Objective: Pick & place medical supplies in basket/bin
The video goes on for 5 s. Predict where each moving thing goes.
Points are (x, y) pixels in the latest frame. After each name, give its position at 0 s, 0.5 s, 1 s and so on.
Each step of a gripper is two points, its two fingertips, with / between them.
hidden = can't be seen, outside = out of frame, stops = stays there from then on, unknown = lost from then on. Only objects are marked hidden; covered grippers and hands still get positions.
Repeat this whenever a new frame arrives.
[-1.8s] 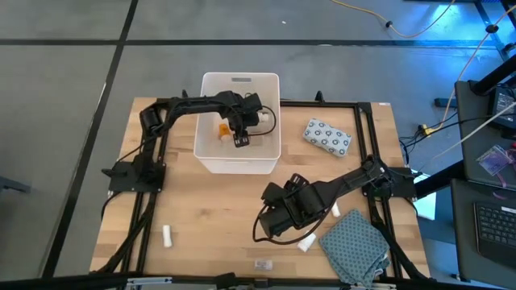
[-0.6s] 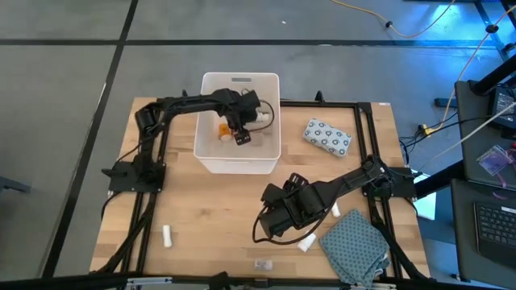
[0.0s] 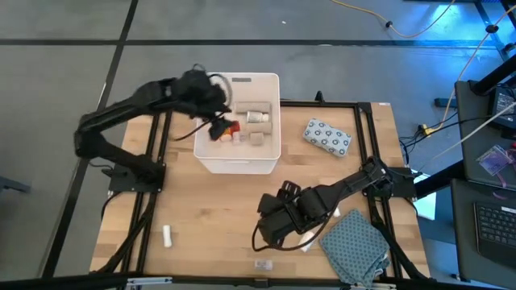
robot's left gripper: (231, 112)/(235, 124) (221, 158)/(220, 174) (218, 175)/(220, 190) (216, 179)/(218, 194) (216, 178)/(218, 192) (216, 180)/(217, 194) (206, 179)/(206, 193) (196, 182)/(197, 196) (196, 185)/(198, 200) stops
robot's right gripper: (268, 222)/(275, 203) (300, 256)/(295, 236) (271, 281)/(268, 261) (268, 273)/(266, 254) (267, 270)/(266, 254) (267, 263)/(266, 255) (263, 241)/(263, 233) (233, 169)/(235, 161) (232, 136)/(234, 130) (236, 153)/(237, 147) (235, 154)/(238, 147)

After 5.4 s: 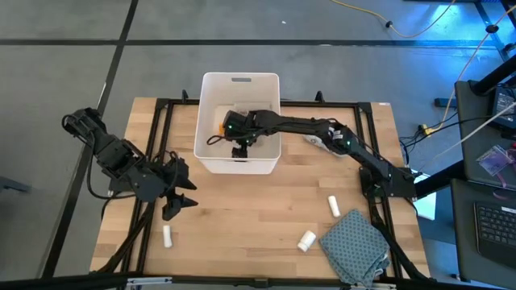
white gauze roll: (167, 236) (167, 236) (167, 236) hidden hidden hidden (206, 150) hidden hidden hidden hidden
robot's left gripper: (197, 189)/(198, 203) (177, 195)/(184, 208) (160, 214)/(174, 219) (159, 231)/(172, 235) (166, 234)/(176, 237) (179, 213)/(180, 214) (200, 143)/(201, 144) (237, 125)/(237, 127) (254, 133)/(254, 134) (258, 141)/(258, 143) (258, 134)/(258, 138)
robot's right gripper: (235, 154)/(238, 142) (234, 155)/(238, 141) (243, 164)/(248, 147) (250, 188)/(253, 168) (250, 192)/(255, 172) (277, 216)/(279, 198) (294, 214)/(306, 201) (321, 199)/(337, 193) (330, 198)/(346, 193) (330, 199)/(346, 194) (329, 208)/(344, 205)

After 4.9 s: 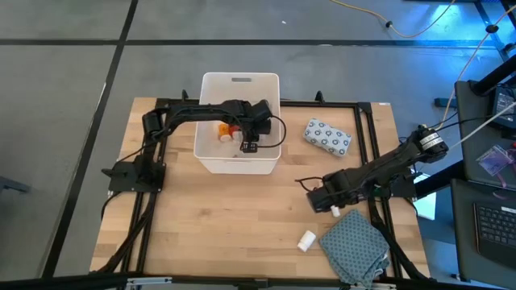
white gauze roll: (334, 206) (334, 206) hidden (272, 109) (261, 114) (248, 123) (252, 129) hidden hidden (258, 129) (258, 129)
robot's left gripper: (258, 135)/(257, 138) (261, 123)/(260, 129) (239, 94)/(241, 102) (214, 96)/(217, 104) (211, 100)/(213, 107) (207, 98)/(210, 105) (206, 99)/(209, 106) (205, 100)/(208, 107) (203, 107)/(205, 114) (224, 143)/(224, 149) (248, 191)/(248, 192)
robot's right gripper: (330, 207)/(345, 203) (326, 210)/(339, 208) (323, 205)/(324, 205) (288, 151)/(289, 150) (252, 109)/(253, 107) (250, 131)/(251, 129) (257, 138)/(257, 135) (257, 142)/(260, 133) (245, 135)/(248, 124) (278, 197)/(282, 186) (309, 236)/(308, 227)

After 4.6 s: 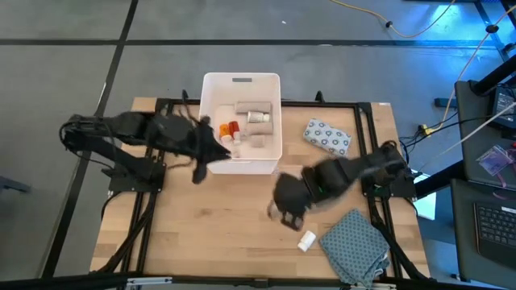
white pill bottle: (306, 241) (306, 241) (306, 241) hidden hidden hidden (253, 196) (234, 125) (232, 122) hidden hidden
robot's left gripper: (230, 153)/(230, 157) (250, 198)/(250, 200) (249, 215)/(249, 222) (247, 215)/(247, 222) (243, 213)/(243, 220) (229, 201)/(230, 209) (213, 163)/(216, 170) (208, 154)/(210, 162) (202, 149)/(204, 156) stops
robot's right gripper: (288, 207)/(292, 198) (311, 239)/(311, 229) (320, 251)/(317, 236) (314, 248)/(304, 232) (310, 242)/(303, 231) (300, 240)/(297, 232) (258, 206)/(258, 195) (230, 126)/(233, 117) (238, 139)/(239, 132) (250, 151)/(252, 144) (249, 156)/(252, 145)

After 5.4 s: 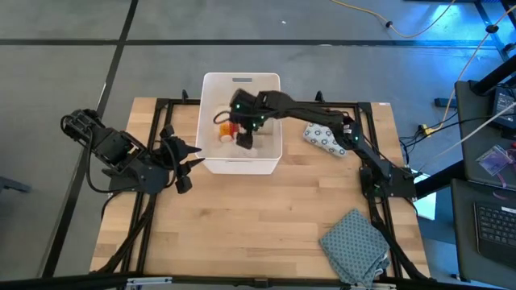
light blue patterned pack: (327, 137) (327, 137) (327, 137) (327, 137) (327, 137) (327, 137) (327, 140) (320, 159) (305, 191) (284, 207) (270, 214)
robot's left gripper: (201, 150)/(204, 158) (201, 150)/(204, 158) (202, 150)/(205, 158) (206, 155)/(209, 163) (206, 156)/(209, 163) (204, 139)/(208, 146) (203, 134)/(207, 142) (205, 142)/(208, 149) (218, 176)/(220, 184) (240, 206)/(242, 214) (244, 216)/(245, 224)
robot's right gripper: (238, 142)/(242, 129) (235, 156)/(237, 140) (265, 192)/(267, 176) (294, 207)/(298, 196) (309, 144)/(309, 144) (319, 118)/(319, 118) (329, 130)/(329, 130) (319, 147)/(319, 147) (304, 180)/(304, 180) (285, 198)/(285, 198) (267, 203)/(267, 203)

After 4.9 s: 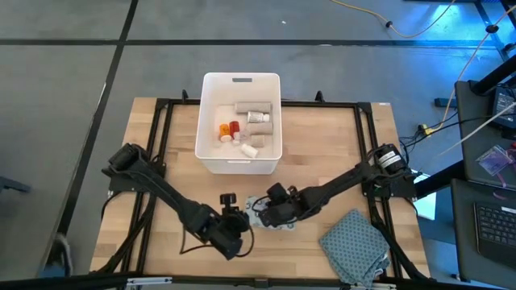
light blue patterned pack: (270, 213) (271, 214) (270, 214) (271, 214) (270, 218) (269, 223) (264, 232) (262, 227) stops
robot's left gripper: (244, 215)/(245, 223) (245, 219)/(246, 224) (249, 217)/(249, 217) (264, 214)/(264, 214) (263, 211)/(263, 211) (261, 222)/(261, 222) (261, 238)/(261, 238) (262, 222)/(262, 222) (245, 218)/(245, 218) stops
robot's right gripper: (267, 203)/(267, 203) (276, 204)/(276, 203) (295, 203)/(301, 198) (292, 236)/(298, 230) (281, 250)/(287, 241) (279, 250)/(288, 233) (276, 239)/(283, 223) (284, 242)/(292, 227) (278, 256)/(292, 245) (288, 239)/(300, 230) (276, 224)/(284, 222)

